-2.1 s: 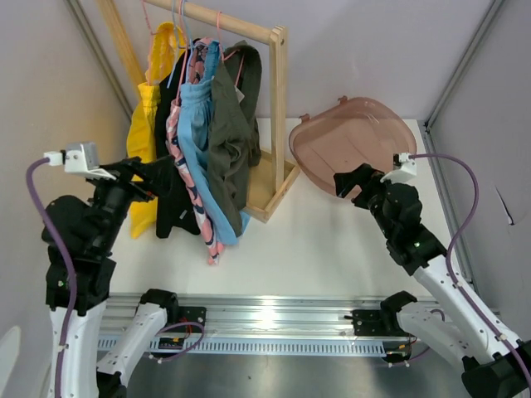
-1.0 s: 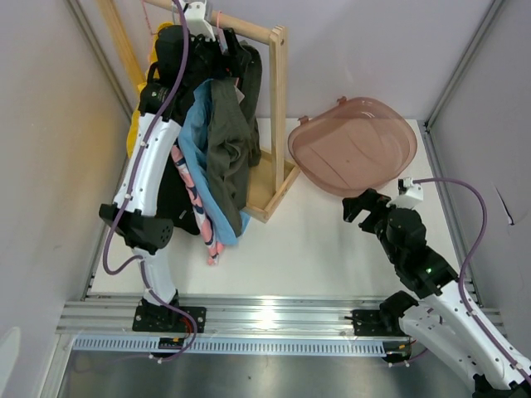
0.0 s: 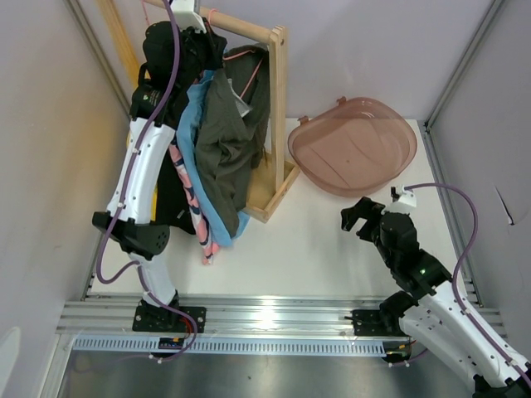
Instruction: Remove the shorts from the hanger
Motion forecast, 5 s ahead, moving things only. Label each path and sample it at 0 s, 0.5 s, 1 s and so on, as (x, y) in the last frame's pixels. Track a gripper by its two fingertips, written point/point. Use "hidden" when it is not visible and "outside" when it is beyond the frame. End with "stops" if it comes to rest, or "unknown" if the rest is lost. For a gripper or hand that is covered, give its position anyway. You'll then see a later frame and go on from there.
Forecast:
olive green shorts: (232, 134) (229, 131) (221, 149) (213, 159) (207, 158) (208, 165) (208, 172) (209, 181) (218, 179) (232, 213) (276, 155)
pink wire hanger: (231, 81) (220, 72) (213, 98) (207, 109) (202, 108) (206, 114) (205, 123) (196, 137) (177, 146) (165, 182) (174, 174)
robot's left gripper: (224, 40)/(224, 40) (212, 29)/(212, 29) (198, 56)/(198, 56) (197, 71)/(197, 71) (186, 73)/(186, 73) (194, 77)/(194, 77) (202, 79)/(202, 79) (208, 72)/(208, 72) (201, 67)/(201, 67) (179, 111)/(179, 111) (169, 121)/(169, 121)
robot's right gripper: (343, 210)/(370, 218) (335, 205)/(361, 211) (228, 171)/(255, 155) (188, 161)/(216, 140) (191, 155)/(216, 139) (195, 149)/(195, 148) (182, 157)/(182, 157) (110, 198)/(110, 198) (133, 244)/(133, 244) (211, 196)/(211, 196) (304, 88)/(304, 88)

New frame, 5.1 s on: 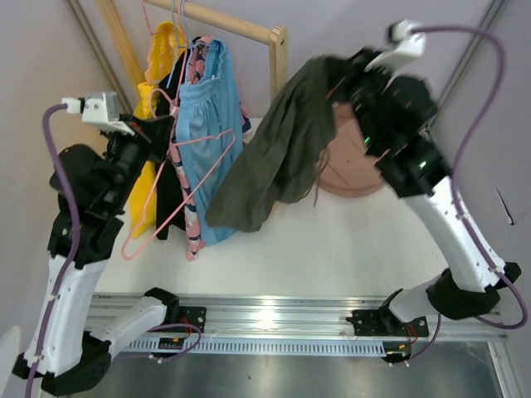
olive green shorts: (280, 148) (370, 107) (351, 145) (353, 142) stops
pink wire hanger: (175, 172) (182, 155) (197, 112) (220, 86) (229, 90) (241, 93) (247, 72) (247, 86) (255, 81) stops
robot's left gripper: (172, 116)/(172, 116) (182, 101)/(182, 101) (195, 54)/(195, 54) (229, 30)/(229, 30) (242, 34)/(242, 34) (245, 59)/(264, 63) (184, 51)/(218, 53) (180, 56)/(208, 56) (188, 61)/(207, 60) (195, 70)/(208, 69) (203, 61)/(203, 61)
robot's right gripper: (330, 56)/(330, 56) (391, 5)/(391, 5) (336, 106)/(359, 116) (327, 150)/(350, 156) (325, 156)/(347, 163) (325, 157)/(347, 163) (324, 164)/(346, 169) (324, 171)/(347, 177) (325, 173)/(348, 179) (325, 176)/(348, 182) (324, 179)/(347, 184)

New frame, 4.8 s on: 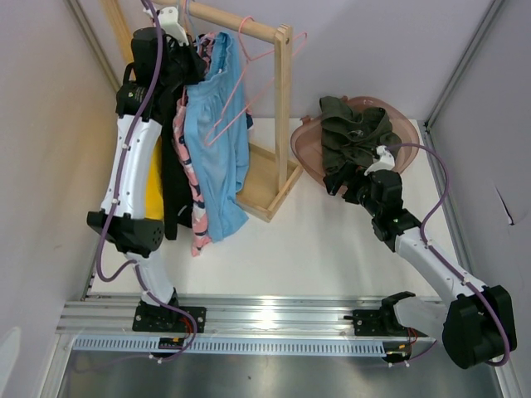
pink wire hanger: (252, 77) (254, 84) (244, 85) (252, 87) (252, 88) (247, 88) (246, 89) (246, 89) (253, 87) (255, 86) (243, 89)
light blue shorts: (217, 138) (215, 137) (204, 124) (202, 124) (200, 134) (199, 151) (204, 166) (218, 194) (231, 201) (241, 205) (241, 207)
blue wire hanger: (202, 70) (199, 69) (184, 65) (177, 75) (173, 79) (169, 90) (171, 106) (174, 161) (182, 201) (191, 238) (187, 246)
robot's left gripper: (205, 64)/(205, 64) (200, 59)/(200, 59) (183, 53)/(183, 53) (178, 69)/(178, 69) (174, 78)/(174, 78) (173, 74)/(173, 74) (177, 79)/(177, 79) (174, 148)/(174, 148) (194, 195)/(194, 195) (199, 216)/(199, 216) (182, 217)/(182, 217)
robot's right gripper: (325, 178)/(348, 184) (287, 166)/(312, 162) (174, 175)/(204, 157) (159, 191)/(189, 175) (170, 188)/(170, 188) (164, 254)/(164, 254) (178, 252)/(178, 252) (207, 157)/(207, 157) (218, 177)/(218, 177) (235, 161)/(236, 161) (235, 227)/(236, 227)

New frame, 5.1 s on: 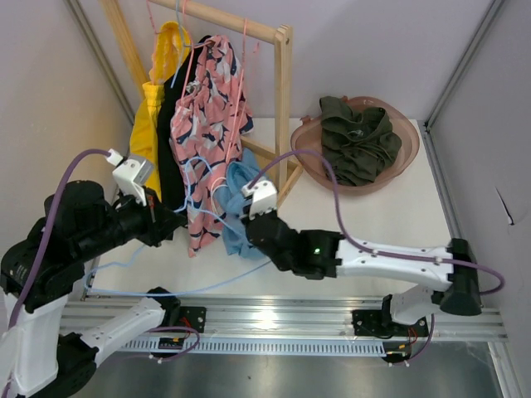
light blue shorts: (241, 207) (329, 146) (381, 141) (377, 139) (373, 137) (372, 137) (373, 139) (374, 140) stops
blue wire hanger: (187, 247) (173, 167) (158, 166) (179, 141) (203, 119) (222, 113) (185, 117) (208, 107) (235, 90) (255, 101) (265, 84)
robot's left gripper: (184, 214)/(184, 214) (167, 154)/(167, 154) (148, 150)/(148, 150) (147, 91)/(147, 91) (198, 108)/(198, 108) (222, 94)/(222, 94) (162, 106)/(162, 106) (207, 97)/(207, 97) (247, 69)/(247, 69) (254, 83)/(259, 84) (170, 62)/(201, 65)
robot's right gripper: (244, 219)/(245, 219) (369, 58)/(369, 58) (370, 70)/(370, 70) (343, 132)/(369, 139) (355, 153)/(381, 162) (357, 157)/(381, 167) (355, 166)/(379, 177) (356, 172)/(380, 183) (354, 182)/(377, 193) stops

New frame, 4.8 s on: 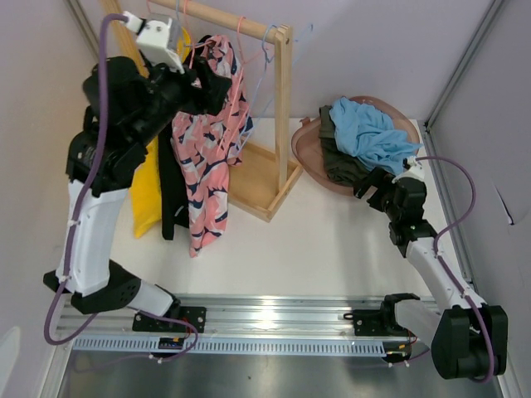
blue wire hanger: (267, 81) (261, 91) (262, 93) (267, 92) stops
pink patterned shorts: (208, 143) (208, 143) (208, 143) (208, 143) (209, 141) (201, 134) (199, 141) (198, 141) (196, 136) (208, 158) (218, 185)
pink wire hanger: (192, 75) (192, 75) (192, 75) (192, 75) (193, 73) (177, 67) (174, 76) (172, 79) (166, 77) (166, 112) (163, 148)
robot's left gripper: (198, 73)/(229, 79) (171, 63)/(190, 63) (184, 67)/(197, 67) (188, 71)/(199, 70) (195, 72)/(195, 72) (179, 60)/(179, 60) (175, 74)/(175, 74) (174, 82)/(174, 82) (165, 82)/(165, 82) (166, 98)/(166, 98) (175, 159)/(175, 159)
robot's right gripper: (355, 182)/(377, 193) (356, 188)/(379, 198) (355, 193)/(378, 204) (355, 195)/(377, 206) (354, 196)/(377, 206) (321, 175)/(347, 176) (176, 189)/(209, 168) (139, 195)/(174, 173) (165, 196)/(165, 196) (191, 264)/(191, 264) (192, 163)/(192, 163)

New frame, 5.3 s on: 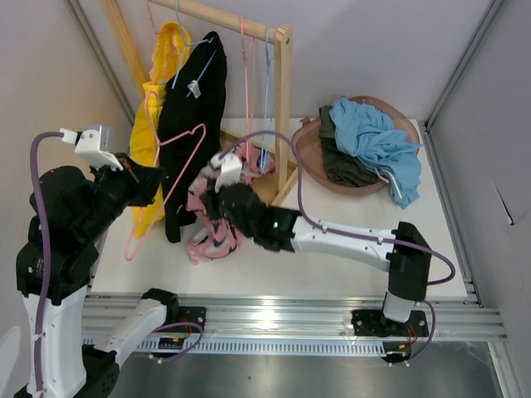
blue wire hanger: (267, 95) (267, 96) (264, 92) (260, 92) (257, 89) (257, 89) (256, 91) (256, 93) (258, 93) stops
pink patterned shorts: (224, 201) (240, 225) (301, 162) (328, 142) (340, 153) stops
pink wire hanger: (161, 170) (159, 137) (164, 141) (169, 140) (175, 119) (196, 79) (217, 78) (232, 85) (239, 85) stops
robot's left gripper: (164, 168)/(164, 168) (159, 133)/(159, 133) (169, 138)/(169, 138) (169, 135)/(169, 135) (178, 121)/(178, 121) (198, 59)/(198, 59) (229, 76)/(230, 77) (178, 73)/(203, 74) (172, 59)/(196, 58) (188, 64)/(188, 64) (172, 52)/(172, 52)
robot's right gripper: (201, 197)/(201, 197) (254, 214)/(254, 214) (346, 64)/(346, 64) (374, 36)/(374, 36) (381, 70)/(409, 82) (340, 153)/(368, 161) (348, 164)/(375, 174) (341, 175)/(367, 184) (345, 180)/(373, 189) (349, 181)/(377, 190) (317, 162)/(347, 161)

